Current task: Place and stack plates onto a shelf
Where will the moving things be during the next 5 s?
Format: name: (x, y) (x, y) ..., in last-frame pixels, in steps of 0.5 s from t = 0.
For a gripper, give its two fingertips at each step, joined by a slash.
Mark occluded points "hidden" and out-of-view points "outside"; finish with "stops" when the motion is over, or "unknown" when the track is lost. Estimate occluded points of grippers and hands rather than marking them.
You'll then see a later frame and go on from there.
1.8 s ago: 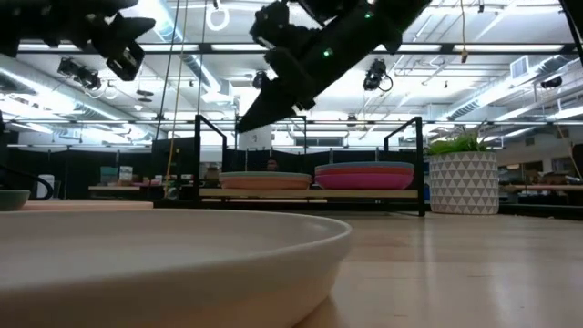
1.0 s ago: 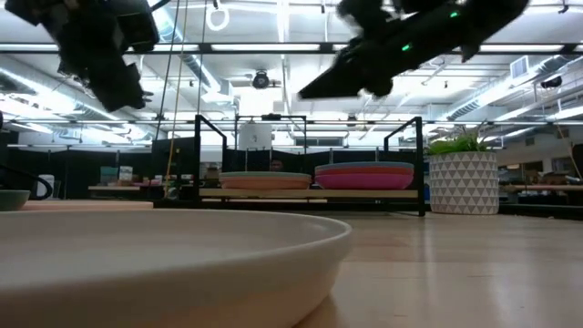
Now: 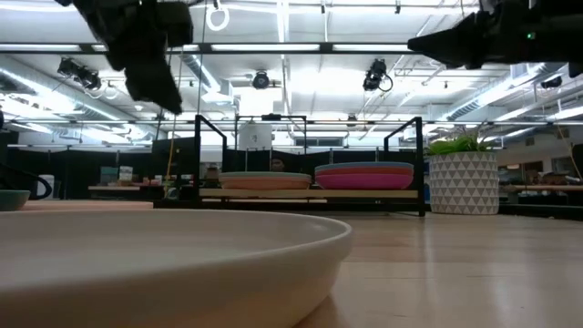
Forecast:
robot's left gripper: (180, 113)/(179, 104) (157, 134)/(157, 128) (110, 173)/(107, 173) (128, 159)/(128, 157) (124, 173)/(126, 171) (118, 191)/(119, 188) (134, 185)/(133, 183) (161, 197)/(154, 195) (152, 203)/(137, 201) (156, 217)/(139, 216) (139, 215)/(138, 215)

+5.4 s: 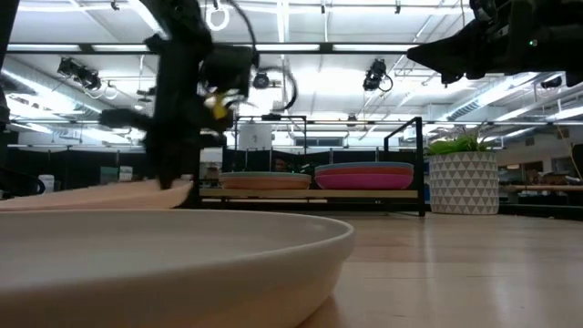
peach plate: (98, 198) (260, 130) (269, 134) (273, 144) (264, 159) (265, 169) stops
robot's left gripper: (170, 192)/(169, 192) (256, 123)/(256, 123) (245, 131)/(245, 131) (253, 141)/(253, 141) (247, 150)/(248, 149) (259, 132)/(259, 130) (273, 153)/(272, 154) (269, 173)/(268, 174) (268, 163)/(266, 165) (261, 148)/(258, 143) (221, 167)/(213, 159)

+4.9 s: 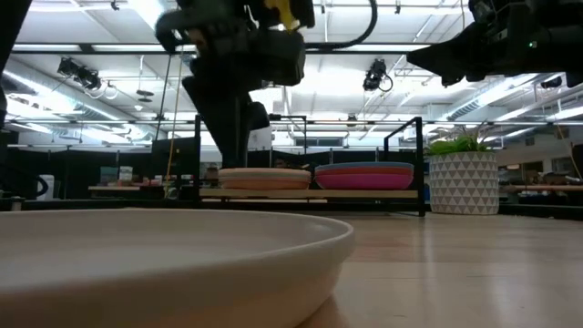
dark green plate: hidden hidden hidden hidden (228, 168) (306, 130) (339, 81) (353, 115) (353, 133) (358, 147) (362, 161)
robot's left gripper: (235, 166)/(228, 159) (79, 173)/(53, 164) outside outside (152, 137)/(151, 137) (266, 133)/(266, 132) (296, 89)/(296, 89) (314, 131)/(314, 130) (313, 139)/(313, 139) (315, 141)/(317, 139) (314, 136)/(319, 133)

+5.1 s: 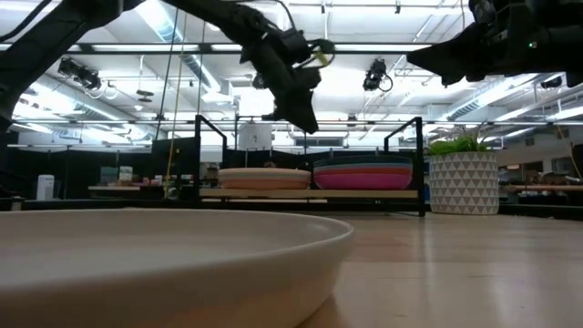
beige plate: (148, 268) (148, 268) (148, 268) (164, 272) (185, 277) (193, 279) (169, 267) (177, 236) (217, 197) (256, 158) (266, 159)
robot's left gripper: (316, 132)/(319, 128) (294, 157)/(290, 153) (245, 171)/(238, 165) (196, 207)/(173, 211) (184, 191)/(166, 187) (174, 225)/(160, 217) (177, 225)/(177, 225) (228, 152)/(228, 152) (261, 132)/(261, 132) (246, 143)/(246, 143) (243, 156)/(244, 155)

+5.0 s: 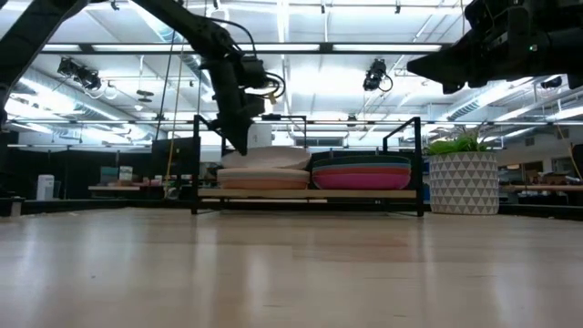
beige plate: (266, 159) (262, 171) stops
robot's left gripper: (243, 156)/(244, 155) (254, 146)/(257, 143) (282, 112)/(281, 109) (246, 106)/(244, 103) (212, 125)/(211, 124) (186, 124)/(185, 124) (179, 110)/(178, 108) (176, 101)/(177, 98) stops
robot's right gripper: (407, 65)/(406, 66) (407, 66)/(406, 66) (407, 65)/(406, 66) (409, 63)/(408, 63) (413, 53)/(413, 54) (436, 61)/(436, 62) (448, 77)/(448, 78) (446, 84)/(446, 86) stops

